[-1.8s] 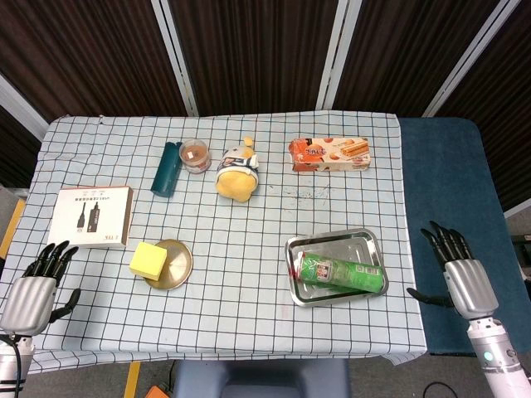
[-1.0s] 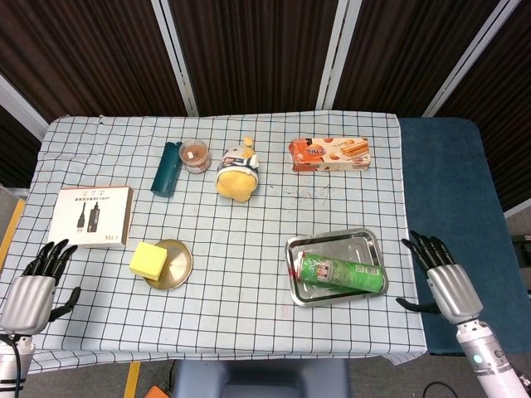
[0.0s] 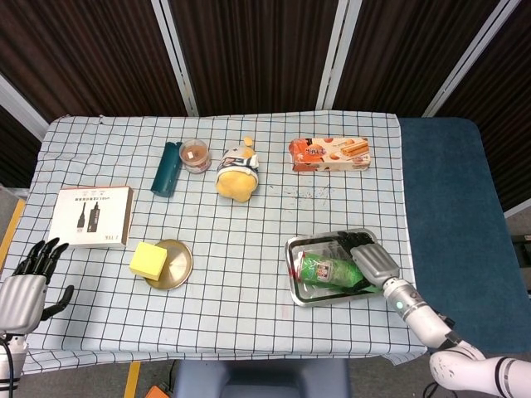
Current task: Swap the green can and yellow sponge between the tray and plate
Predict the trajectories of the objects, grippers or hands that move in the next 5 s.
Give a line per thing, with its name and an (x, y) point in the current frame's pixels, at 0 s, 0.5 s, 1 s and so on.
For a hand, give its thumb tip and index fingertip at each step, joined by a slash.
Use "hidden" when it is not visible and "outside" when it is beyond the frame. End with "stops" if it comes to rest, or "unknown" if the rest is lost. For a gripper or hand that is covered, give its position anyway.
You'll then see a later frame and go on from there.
green can: (340, 272) (337, 262) (323, 250) (273, 235) (244, 235) (237, 239) stops
left robot hand: (71, 286)/(68, 244) (70, 286)/(67, 243) (70, 285)/(67, 243) (71, 286)/(67, 244) (70, 287)/(67, 244) (71, 288)/(68, 245) (79, 290)/(78, 247) (105, 288)/(112, 246) (136, 283)/(150, 243) (155, 279)/(173, 241) (159, 277)/(177, 240)
right robot hand: (343, 289)/(336, 239) (335, 278)/(335, 235) (318, 266)/(322, 229) (271, 251)/(270, 214) (245, 249)/(241, 211) (248, 252)/(235, 202) (349, 260)/(350, 202) (400, 272)/(415, 213) (425, 281)/(448, 222) (423, 283)/(444, 223) (419, 286)/(438, 226)

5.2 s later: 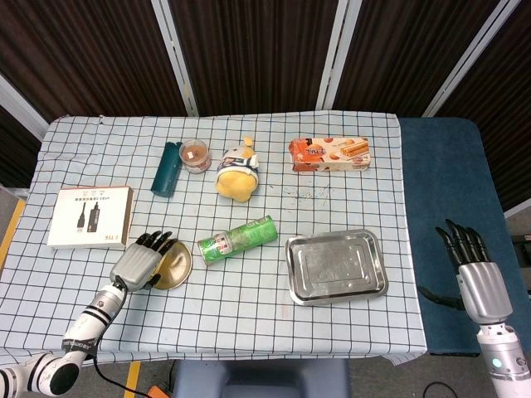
yellow sponge: (149, 260) (148, 260) (150, 260) (170, 276) (213, 294) (237, 297) (235, 299) (231, 301) stops
left robot hand: (159, 275)/(177, 239) (158, 271)/(174, 235) (160, 268)/(176, 232) (183, 283)/(204, 249) (228, 306)/(254, 274) (253, 313)/(280, 281) (248, 314)/(273, 283) (236, 314)/(261, 280) (227, 295)/(250, 255) (239, 268)/(259, 229) (241, 262)/(258, 222)
right robot hand: (418, 288)/(436, 227) (416, 289)/(433, 229) (415, 289)/(431, 230) (416, 290)/(433, 230) (420, 291)/(438, 230) (422, 291)/(441, 230) (420, 292)/(438, 231) (418, 294)/(434, 232) (417, 296)/(434, 235) (417, 300)/(431, 238) (414, 303)/(426, 240)

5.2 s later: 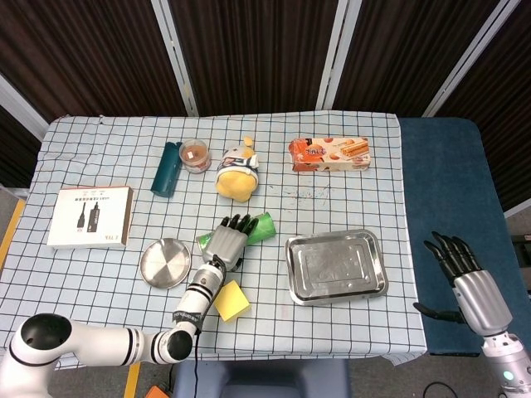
green can: (236, 236) (231, 233) (227, 233) (207, 238) (167, 252) (164, 258) stops
left robot hand: (241, 260)/(257, 219) (235, 254)/(249, 212) (230, 250)/(244, 209) (209, 255)/(223, 214) (165, 271)/(179, 229) (159, 275)/(170, 234) (127, 285)/(133, 240) (93, 297)/(93, 252) (87, 299)/(88, 253) (85, 301)/(85, 255) (82, 301)/(82, 255)
right robot hand: (413, 304)/(424, 241) (412, 304)/(421, 241) (411, 305)/(420, 242) (409, 305)/(417, 243) (407, 306)/(414, 244) (407, 306)/(414, 243) (403, 308)/(408, 245) (359, 317)/(344, 259) (308, 336)/(270, 286) (283, 336)/(244, 289) (265, 329)/(231, 282)

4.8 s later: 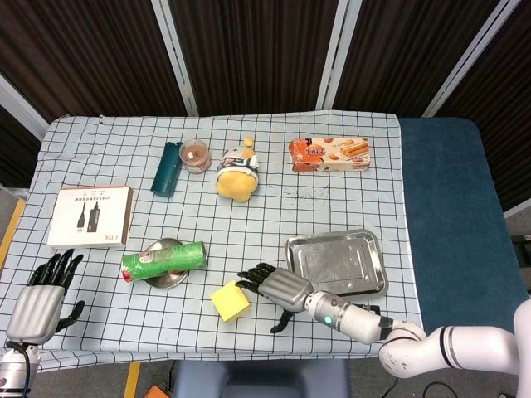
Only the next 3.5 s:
yellow sponge: (231, 301) (231, 301) (231, 301) (238, 306) (268, 287) (329, 270) (336, 264) (335, 264)
right robot hand: (270, 331)/(235, 284) (258, 326)/(225, 279) (251, 324)/(220, 279) (247, 321)/(230, 285) (274, 303)/(260, 265) (331, 289)/(319, 248) (351, 285)/(340, 231) (400, 278)/(413, 220)

